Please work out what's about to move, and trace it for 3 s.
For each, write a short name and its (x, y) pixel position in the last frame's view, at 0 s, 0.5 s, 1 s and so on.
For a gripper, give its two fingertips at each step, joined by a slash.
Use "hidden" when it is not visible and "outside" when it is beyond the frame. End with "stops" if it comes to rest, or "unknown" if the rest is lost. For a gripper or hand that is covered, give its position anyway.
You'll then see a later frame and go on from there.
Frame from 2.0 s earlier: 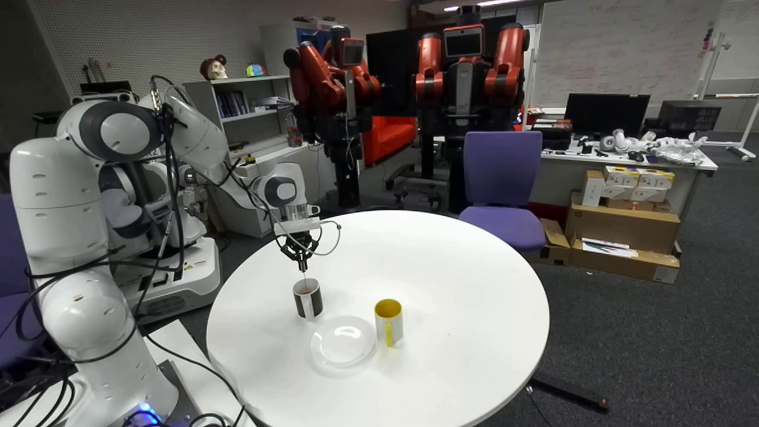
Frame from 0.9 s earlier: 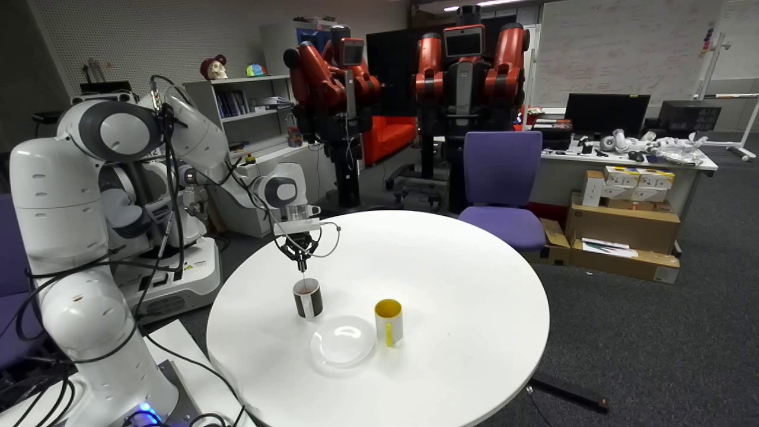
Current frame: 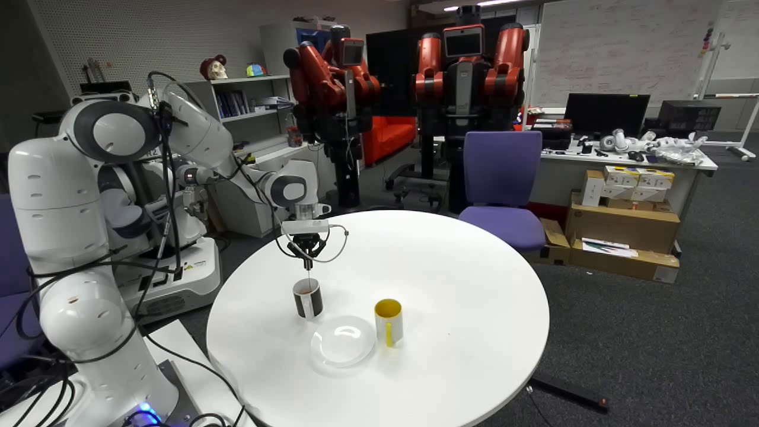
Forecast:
gripper: (310, 269)/(310, 269) (312, 260)/(311, 260) (311, 266)/(310, 266) (314, 274)/(310, 273) (323, 271)/(304, 269) (333, 251)/(306, 250) (318, 233)/(292, 228)

